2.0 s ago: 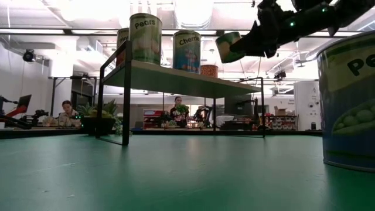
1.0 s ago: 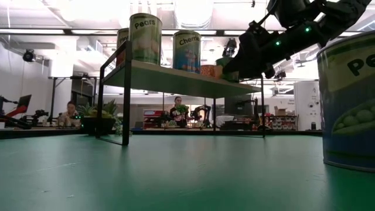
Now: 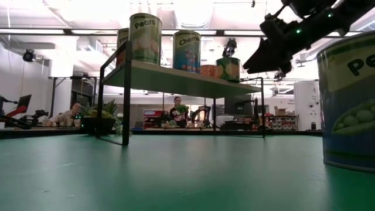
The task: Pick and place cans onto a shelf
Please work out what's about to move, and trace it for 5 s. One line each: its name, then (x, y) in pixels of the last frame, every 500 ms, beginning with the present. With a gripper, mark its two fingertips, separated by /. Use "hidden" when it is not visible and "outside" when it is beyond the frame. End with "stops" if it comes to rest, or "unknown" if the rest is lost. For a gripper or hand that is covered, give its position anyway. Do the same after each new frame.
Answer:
short green can with orange fruit label: (228, 70) (220, 70) stops
tall blue peas can: (354, 102) (354, 102) (354, 102) (354, 102) (354, 102) (354, 102) (354, 102) (354, 102) (354, 102) (354, 102) (343, 73)
robot's right gripper: (244, 66)/(247, 69) (233, 67)/(233, 67) (232, 62)/(232, 62) (232, 65)/(232, 65) (237, 32)/(237, 32) (286, 8)/(286, 8) outside outside/(343, 18) outside/(354, 60) outside/(353, 81) outside/(304, 9)

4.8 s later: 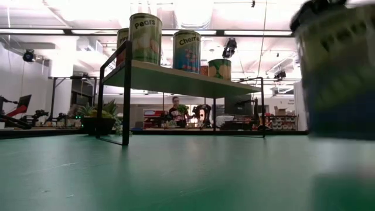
tall blue peas can: (343, 73) hidden hidden (175, 36) (174, 47) (174, 53) (175, 55) (175, 59) stops
robot's right gripper: outside/(334, 59) outside outside (176, 16)/(181, 23) (177, 39)/(181, 44) (178, 40)/(183, 47) (179, 47)/(183, 54) (178, 46)/(182, 54) (182, 41)/(186, 44) (187, 59)/(188, 59) (185, 57)/(185, 57)

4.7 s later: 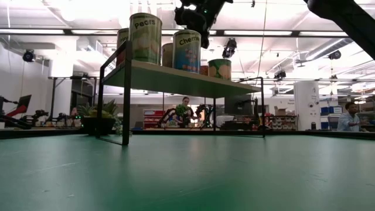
robot's right gripper: (186, 58)/(186, 58) (184, 56)/(184, 56) (196, 25)/(196, 26) outside outside outside outside outside outside outside outside

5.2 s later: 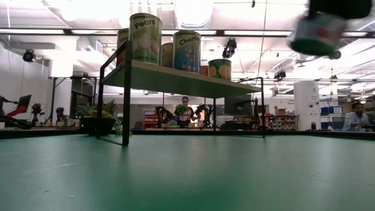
short light blue can: (317, 35) (281, 43) (249, 54) (240, 71) (236, 79) (236, 81) (236, 81) (236, 81) (234, 81) (233, 81) (230, 82)
robot's right gripper: (313, 21)/(322, 40) (261, 28)/(263, 35) (249, 50)/(247, 52) (240, 68)/(238, 68) (236, 76)/(233, 74) (239, 65)/(237, 64) (247, 65)/(246, 67) (242, 74)/(242, 74) (244, 76)/(244, 76) (238, 75)/(238, 75) (246, 78)/(246, 78)

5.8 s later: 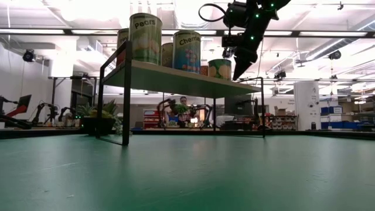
robot's left gripper: outside outside outside outside outside outside outside outside outside outside (87, 123)/(65, 134)
robot's right gripper: (234, 78)/(234, 78) (239, 73)/(239, 73) (244, 29)/(244, 29) (251, 5)/(251, 5) (249, 2)/(249, 2) stops

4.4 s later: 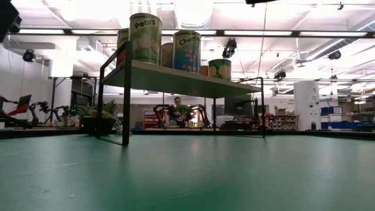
yellow and green mushroom can: hidden (67, 131) (134, 132) (130, 136) (127, 138) (139, 138) (160, 138) (176, 138) (176, 138) (176, 138) (179, 133)
shelf with black metal frame: (179, 86) (179, 86) (189, 86) stops
robot's left gripper: outside (56, 128)/(25, 137) (131, 125)/(127, 134) (125, 130)/(120, 138) (122, 124)/(111, 132) (91, 121)/(75, 134) (139, 127)/(139, 127) (145, 126)/(145, 126) (149, 139)/(149, 139) stops
robot's right gripper: (248, 1)/(248, 1) (248, 1)/(248, 1) (250, 7)/(250, 7) (251, 8)/(251, 8) (252, 11)/(252, 11) (256, 18)/(256, 18) (249, 30)/(249, 30) (231, 76)/(230, 76) (223, 110)/(217, 112) (203, 137)/(199, 134) (195, 137)/(192, 135)

